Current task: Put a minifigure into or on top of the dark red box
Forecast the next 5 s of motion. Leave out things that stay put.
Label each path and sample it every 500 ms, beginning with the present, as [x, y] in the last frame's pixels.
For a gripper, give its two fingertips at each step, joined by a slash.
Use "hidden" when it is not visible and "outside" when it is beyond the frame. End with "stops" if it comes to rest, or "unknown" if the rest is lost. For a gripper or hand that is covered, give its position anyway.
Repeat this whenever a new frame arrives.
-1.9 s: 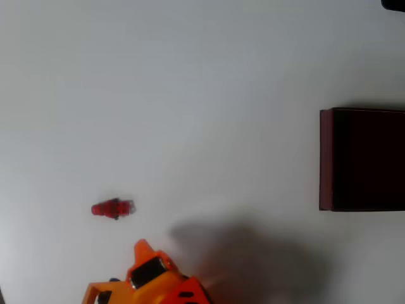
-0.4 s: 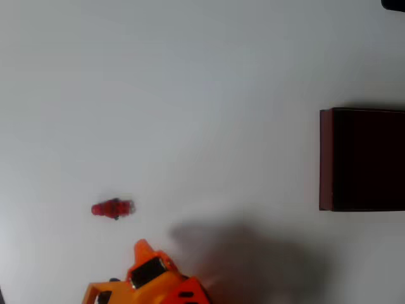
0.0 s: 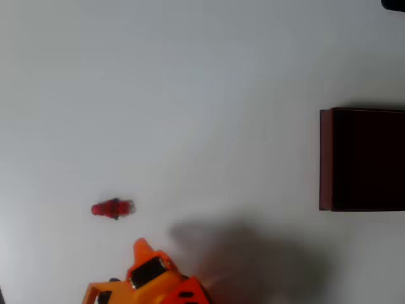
gripper: [142, 244]/[142, 243] [132, 245]/[125, 228] [127, 238]/[124, 210] [124, 226]/[124, 195] [147, 226]/[159, 194] [144, 239]/[153, 209] [134, 232]/[140, 202] [129, 227]/[135, 197] [125, 227]/[129, 198] [126, 226]/[129, 199] [125, 226]/[127, 213]

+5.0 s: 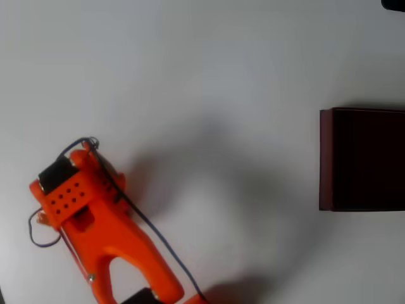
gripper: [125, 226]/[127, 213] [126, 228]/[128, 220] [116, 224]/[119, 212] [112, 224]/[117, 210] [114, 232]/[120, 217] [112, 234]/[118, 219] [111, 231]/[117, 214] [110, 228]/[115, 211] [114, 233]/[119, 216] [115, 237]/[119, 223] [115, 237]/[120, 224]

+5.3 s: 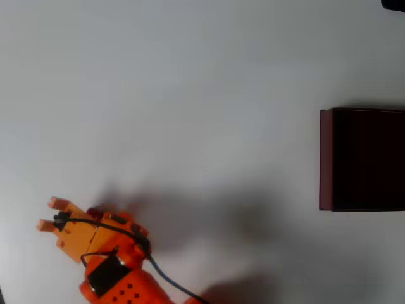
red minifigure: [108, 215] [108, 216] [107, 218] [105, 220] [104, 221] [100, 223] [98, 226] [100, 228] [113, 229] [162, 216] [211, 203]
gripper: [114, 236]/[121, 222] [112, 240]/[121, 226] [113, 243]/[121, 231] [108, 239]/[123, 217] [103, 240]/[117, 218] [103, 239]/[111, 227] [103, 239]/[108, 232] [105, 240]/[108, 234] [114, 243]/[118, 237] [150, 241]/[155, 236] [205, 218]/[210, 212]

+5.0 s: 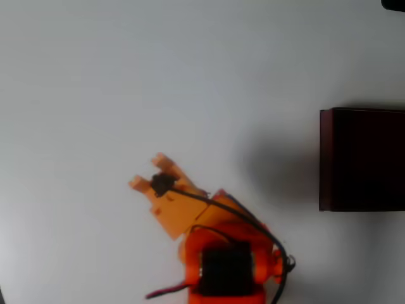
red minifigure: [211, 203] [264, 189] [317, 175] [370, 161] [369, 164] [367, 166] stops
gripper: [205, 218]/[210, 212] [289, 201]/[295, 196] [358, 180]/[364, 176] [377, 181]/[396, 172] [353, 183]/[377, 165] [246, 211]/[266, 184] [188, 226]/[196, 209] [166, 230]/[166, 230] [161, 232]/[161, 232] [155, 237]/[155, 237] [142, 244]/[142, 244]

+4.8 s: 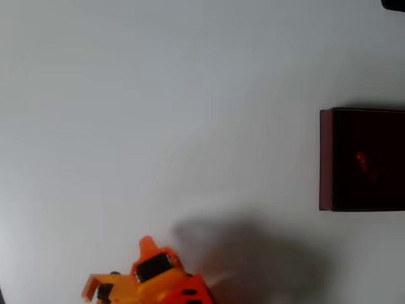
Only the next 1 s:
gripper: [148, 241]/[148, 241] [140, 245]/[140, 245] [139, 246]/[139, 246]

